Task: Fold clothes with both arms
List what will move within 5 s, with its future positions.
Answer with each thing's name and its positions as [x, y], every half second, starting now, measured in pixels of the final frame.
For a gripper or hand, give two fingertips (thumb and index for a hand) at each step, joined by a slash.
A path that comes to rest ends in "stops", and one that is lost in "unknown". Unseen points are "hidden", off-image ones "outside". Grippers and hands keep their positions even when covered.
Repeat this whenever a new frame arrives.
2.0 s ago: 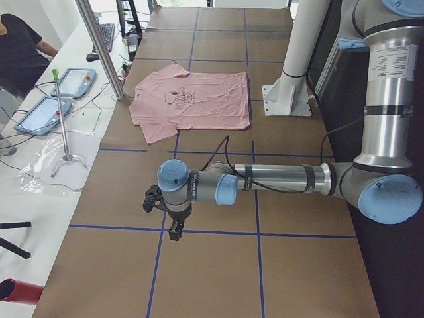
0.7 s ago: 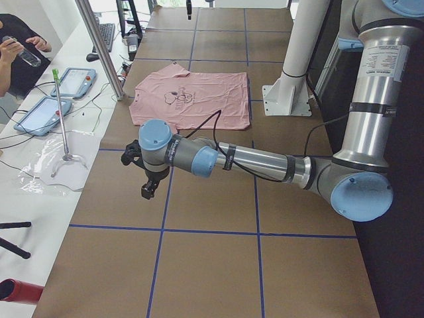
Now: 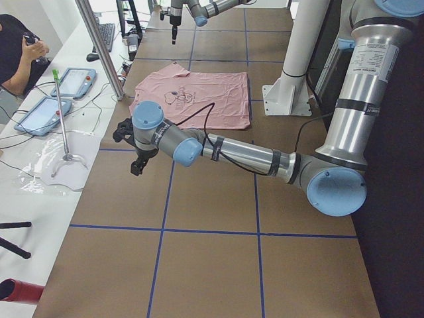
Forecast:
hand on the left: [25, 38]/[40, 40] [21, 36]/[36, 37] [20, 36]/[33, 36] [37, 49]/[47, 52] [52, 60]/[58, 65] [52, 60]/[58, 65] [52, 60]/[58, 65] [52, 60]/[58, 65] [51, 59]/[58, 64] [41, 53]/[51, 56] [32, 50]/[43, 52]
hand on the right: [41, 46]/[46, 53] [39, 46]/[42, 54] [36, 44]/[37, 52] [26, 23]/[23, 24] [18, 5]/[11, 1] [16, 5]/[9, 1] [13, 4]/[7, 1] [16, 6]/[10, 3] [20, 10]/[14, 6] [32, 24]/[23, 20] [43, 37]/[34, 33]
robot's left gripper: [140, 172]/[153, 154] [141, 170]/[154, 152] [142, 169]/[155, 152] [142, 170]/[156, 152] [142, 169]/[156, 152] [144, 168]/[157, 150] [144, 169]/[157, 150] [144, 169]/[157, 151] [144, 169]/[157, 151] [139, 158]/[151, 140] [141, 139]/[147, 123]
robot's right gripper: [175, 45]/[175, 40] [175, 60]/[175, 54] [176, 65]/[177, 58] [176, 66]/[176, 59] [175, 67]/[175, 61] [175, 65]/[175, 65] [171, 63]/[171, 63] [171, 73]/[171, 73] [170, 82]/[169, 80] [172, 83]/[171, 76] [177, 69]/[177, 61]

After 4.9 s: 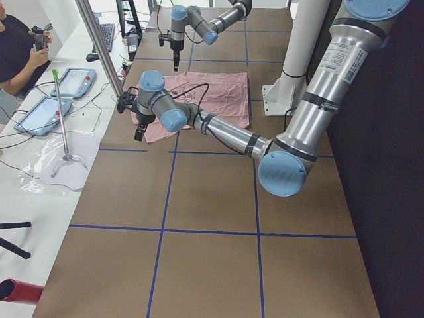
hand on the left: [33, 48]/[45, 49] [25, 59]/[34, 63] [18, 69]/[23, 76] outside outside outside outside [52, 67]/[56, 69] stops
hand on the right: [41, 36]/[31, 32] [49, 40]/[48, 38] [57, 44]/[63, 43] outside outside outside outside outside outside outside outside
robot's left gripper: [139, 141]/[146, 125] [144, 141]/[147, 127] [148, 146]/[151, 134] [148, 146]/[150, 136] [148, 139]/[148, 138] [151, 119]/[151, 119] [154, 101]/[154, 101] [158, 99]/[158, 98] [163, 96]/[164, 85] [182, 102]/[182, 88] [192, 107]/[192, 93]
robot's right gripper: [176, 72]/[176, 64] [177, 62]/[178, 54] [175, 59]/[177, 52] [175, 58]/[176, 51] [175, 58]/[176, 51] [175, 58]/[176, 51] [175, 58]/[176, 51] [175, 58]/[177, 51] [176, 58]/[178, 51] [190, 57]/[193, 52] [219, 65]/[221, 59]

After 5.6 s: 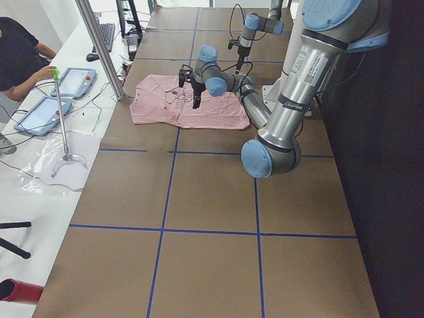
hand on the left: [52, 67]/[56, 68] [52, 67]/[56, 68] [52, 67]/[56, 68] [52, 67]/[56, 68] [52, 67]/[57, 68] [52, 66]/[57, 68] [46, 56]/[49, 58] [25, 39]/[24, 37] [6, 24]/[1, 19] stops
robot's left gripper: [194, 108]/[195, 95] [194, 109]/[195, 95] [194, 108]/[195, 95] [194, 108]/[195, 95] [195, 108]/[195, 95] [195, 108]/[195, 95] [204, 114]/[202, 101] [235, 121]/[230, 109] [248, 125]/[241, 114] [250, 129]/[243, 119] [249, 132]/[243, 123]
robot's right gripper: [237, 75]/[239, 68] [240, 77]/[242, 70] [242, 79]/[244, 72] [243, 79]/[244, 72] [244, 78]/[244, 74] [245, 76]/[245, 76] [243, 74]/[243, 74] [240, 71]/[240, 71] stops

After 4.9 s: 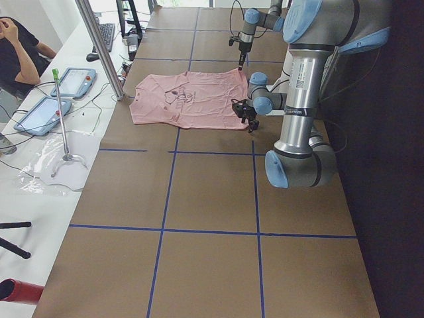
pink printed T-shirt: [191, 100] [191, 100] [192, 99] [192, 99] [206, 98] [210, 98] [208, 99] [201, 100] [197, 100] [194, 100] [192, 101]
robot's left gripper: [250, 132]/[243, 123] [248, 131]/[244, 125] [246, 126]/[246, 126] [249, 121]/[249, 121] [263, 113]/[263, 112] [272, 105]/[272, 105] [252, 102]/[252, 102] [217, 103]/[217, 103] [183, 117]/[183, 116] [173, 122]/[173, 122] [172, 118]/[172, 118]
robot's right gripper: [240, 71]/[240, 71] [240, 71]/[240, 71] [240, 70]/[240, 70] [242, 67]/[242, 67] [255, 59]/[255, 59] [261, 50]/[261, 50] [242, 52]/[242, 52] [208, 52]/[209, 52] [185, 58]/[185, 57] [178, 62]/[178, 62] [175, 65]/[175, 64]

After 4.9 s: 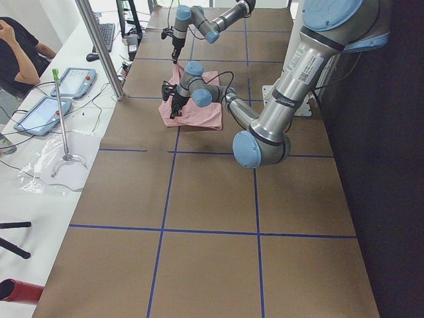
pink printed T-shirt: [192, 101] [192, 101] [192, 101] [191, 101] [191, 101] [191, 101] [191, 101] [191, 101] [194, 100] [202, 96] [210, 92]
hand on the left: [4, 26]/[0, 21] [4, 26]/[0, 21] [4, 26]/[0, 21] [4, 26]/[0, 21] [4, 26]/[0, 21] [7, 26]/[3, 21] [13, 26]/[13, 21] [19, 26]/[22, 20] [23, 26]/[29, 20] [25, 26]/[30, 20] [27, 26]/[32, 20]
robot's left gripper: [172, 118]/[172, 118] [172, 120]/[172, 119] [174, 121]/[172, 113] [179, 113]/[176, 100] [188, 104]/[185, 91] [191, 104]/[188, 90] [192, 103]/[189, 90] stops
robot's right gripper: [176, 64]/[176, 64] [174, 67]/[174, 67] [174, 68]/[175, 65] [177, 68]/[181, 62] [196, 68]/[200, 63] [206, 72]/[210, 67] [211, 76]/[214, 70] [213, 77]/[215, 71] [214, 75]/[214, 75] [216, 73]/[217, 73] [236, 64]/[236, 64]

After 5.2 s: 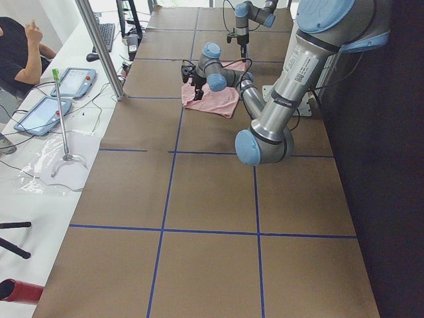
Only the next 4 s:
pink printed T-shirt: [213, 90] [218, 88] [223, 86] [227, 85] stops
hand on the left: [27, 26]/[33, 20] [42, 35]/[48, 31] [56, 43]/[63, 43] [67, 48]/[74, 51] [69, 48]/[76, 52] [71, 48]/[79, 53] stops
hand on the right: outside outside outside [60, 46]/[65, 45] [68, 47]/[73, 46] [75, 49]/[82, 47] [78, 51]/[85, 49] [79, 52]/[85, 51] [79, 54]/[85, 54]
robot's left gripper: [195, 100]/[192, 87] [199, 99]/[197, 85] [212, 102]/[209, 89] [226, 112]/[220, 101] [234, 116]/[227, 106] [235, 116]/[228, 107] [233, 115]/[230, 110] stops
robot's right gripper: [244, 63]/[244, 63] [264, 62]/[264, 62] [256, 65]/[257, 60] [234, 57]/[237, 54] [228, 54]/[231, 51] stops

